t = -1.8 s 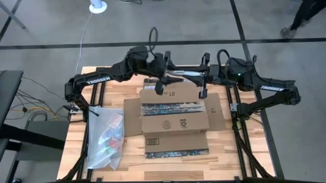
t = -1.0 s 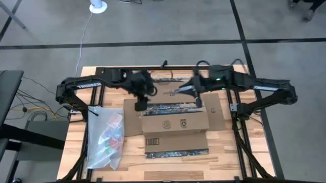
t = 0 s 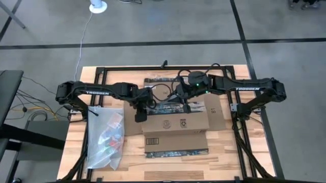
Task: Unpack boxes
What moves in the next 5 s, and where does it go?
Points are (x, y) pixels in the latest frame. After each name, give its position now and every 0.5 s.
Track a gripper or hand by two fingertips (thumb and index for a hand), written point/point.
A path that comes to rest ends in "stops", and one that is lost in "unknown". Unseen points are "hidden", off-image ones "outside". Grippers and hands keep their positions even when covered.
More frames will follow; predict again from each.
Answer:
silver utility knife: (171, 99) (170, 100) (160, 103) (157, 104) (156, 104) (159, 103) (162, 102) (168, 101) (166, 101) (165, 101) (172, 101)
right gripper: (168, 102)/(167, 98) (166, 103)/(165, 99) (158, 105)/(157, 102) (155, 106)/(154, 103) (154, 107)/(153, 103) (157, 106)/(156, 102) (160, 105)/(159, 101) (166, 104)/(165, 100) (164, 104)/(164, 100) (163, 104)/(162, 101) (170, 104)/(169, 100)

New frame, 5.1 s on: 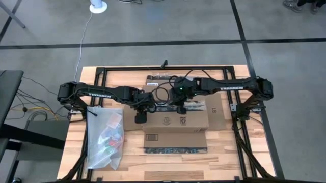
silver utility knife: (174, 101) (186, 102) (204, 101) (212, 95) (209, 93) (211, 97) (205, 112) (197, 130) (189, 145) (183, 148) (187, 149)
left gripper: (143, 110)/(143, 107) (143, 110)/(143, 107) (143, 110)/(143, 107) (142, 110)/(142, 107) (145, 108)/(145, 105) (150, 119)/(150, 116) (154, 121)/(154, 118) (157, 118)/(157, 115) (158, 117)/(159, 114) (154, 118)/(154, 115) (153, 121)/(153, 118)
right gripper: (172, 104)/(171, 100) (184, 104)/(184, 101) (202, 104)/(201, 100) (209, 99)/(208, 94) (206, 96)/(206, 91) (208, 100)/(208, 95) (203, 115)/(202, 110) (196, 132)/(194, 128) (189, 147)/(187, 143) (183, 150)/(180, 146) (189, 150)/(185, 144)

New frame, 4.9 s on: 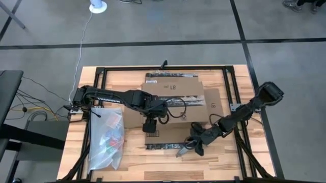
silver utility knife: (186, 148) (190, 151) (190, 152) (187, 159) (185, 158) (183, 144) (183, 130) (183, 120) (183, 120) (183, 120) (175, 109)
left gripper: (152, 120)/(153, 117) (154, 123)/(154, 119) (154, 133)/(155, 130) (153, 135)/(154, 132) (158, 135)/(159, 132) (165, 133)/(166, 125) (173, 129)/(175, 118) (181, 124)/(182, 114) (184, 123)/(185, 116) (185, 122)/(185, 117) (178, 111)/(178, 106)
right gripper: (188, 150)/(184, 145) (196, 148)/(191, 140) (195, 155)/(193, 146) (192, 160)/(190, 154) (190, 159)/(188, 154) (191, 146)/(191, 140) (193, 133)/(192, 126) (193, 125)/(193, 118) (193, 125)/(193, 118) (193, 125)/(194, 118) (202, 121)/(201, 111)

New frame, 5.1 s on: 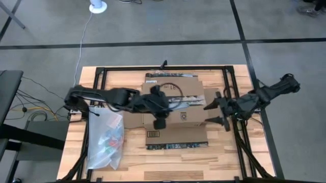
cardboard box: (175, 110) (175, 110) (175, 110) (175, 110) (175, 110) (175, 110) (175, 110) (170, 111) (167, 112) (163, 112) (159, 113)
silver utility knife: (173, 106) (175, 110) (175, 111) (175, 111) (175, 112) (175, 113) (198, 103) (199, 104) (202, 104) (205, 104) (207, 103)
left gripper: (176, 109)/(176, 103) (175, 115)/(174, 107) (174, 115)/(174, 107) (174, 116)/(173, 107) (174, 116)/(173, 108) (175, 117)/(174, 109) (172, 115)/(170, 105) (169, 112)/(169, 108) (163, 111)/(163, 107) (157, 110)/(157, 106) (152, 109)/(152, 105)
right gripper: (204, 120)/(203, 109) (195, 112)/(195, 99) (188, 114)/(188, 102) (181, 115)/(181, 104) (175, 117)/(175, 107) (176, 116)/(176, 108) (200, 106)/(201, 99) (202, 107)/(203, 100) (204, 107)/(206, 100) (206, 106)/(208, 100) (208, 106)/(210, 101)
human hand: outside outside outside outside outside (295, 19)/(290, 21) (301, 84)/(295, 81) (323, 176)/(318, 172) outside outside outside

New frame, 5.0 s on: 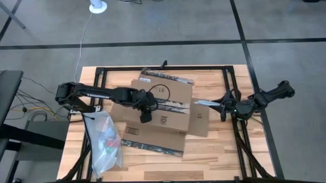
cardboard box: (159, 113) (160, 113) (160, 114) (158, 113) (157, 113) (154, 114) (152, 117) (150, 118) (150, 118) (151, 119) (150, 116)
silver utility knife: (207, 103) (206, 103) (205, 103) (205, 105) (202, 106) (198, 108) (196, 111) (193, 112) (191, 112) (190, 118) (191, 125)
left gripper: (152, 109)/(152, 105) (157, 110)/(158, 107) (163, 112)/(163, 108) (154, 110)/(155, 106) (154, 110)/(155, 107) (159, 115)/(159, 111) (160, 125)/(161, 121) (162, 134)/(163, 128) (166, 138)/(168, 129) (169, 138)/(170, 130) (170, 135)/(172, 127)
right gripper: (208, 106)/(210, 101) (207, 106)/(209, 101) (206, 106)/(208, 101) (205, 108)/(207, 103) (202, 109)/(204, 104) (198, 111)/(200, 105) (196, 114)/(198, 108) (194, 115)/(196, 109) (192, 116)/(194, 110) (191, 122)/(193, 116) (193, 130)/(194, 124)

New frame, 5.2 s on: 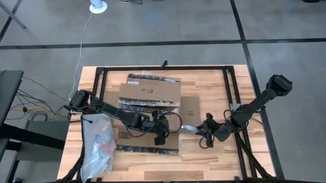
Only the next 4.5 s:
silver utility knife: (192, 129) (193, 119) (192, 119) (190, 119) (188, 120) (192, 137) (195, 134) (194, 140) (196, 148) (196, 148)
left gripper: (172, 132)/(173, 124) (171, 138)/(172, 130) (171, 138)/(173, 130) (171, 139)/(173, 130) (172, 139)/(174, 131) (174, 129)/(175, 121) (175, 132)/(176, 125) (176, 130)/(177, 122) (165, 126)/(166, 120) (155, 146)/(157, 143)
right gripper: (195, 133)/(196, 127) (194, 124)/(196, 117) (193, 124)/(196, 117) (193, 124)/(195, 118) (192, 125)/(194, 119) (195, 141)/(196, 135) (198, 138)/(199, 132) (197, 144)/(197, 136) (185, 125)/(185, 116) (174, 89)/(177, 81)
human hand: outside outside outside outside outside (313, 49)/(315, 53) (320, 32)/(323, 36) outside outside outside

